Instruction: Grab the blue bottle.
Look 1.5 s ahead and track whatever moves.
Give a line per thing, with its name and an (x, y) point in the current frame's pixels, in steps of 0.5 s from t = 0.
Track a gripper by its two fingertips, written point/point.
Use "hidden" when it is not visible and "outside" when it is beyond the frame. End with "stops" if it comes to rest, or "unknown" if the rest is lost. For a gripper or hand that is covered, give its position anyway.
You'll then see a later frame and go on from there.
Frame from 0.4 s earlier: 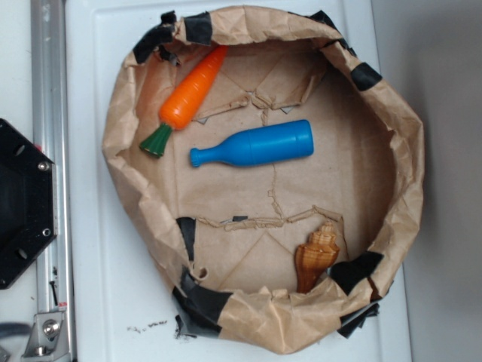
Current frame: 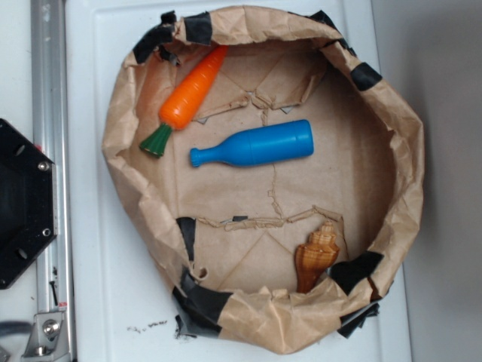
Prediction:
blue plastic bottle: (258, 145) (258, 145) (262, 167) (262, 170)
black robot gripper: outside (205, 175)/(220, 94) (237, 197)/(253, 121) (257, 190)/(267, 146)

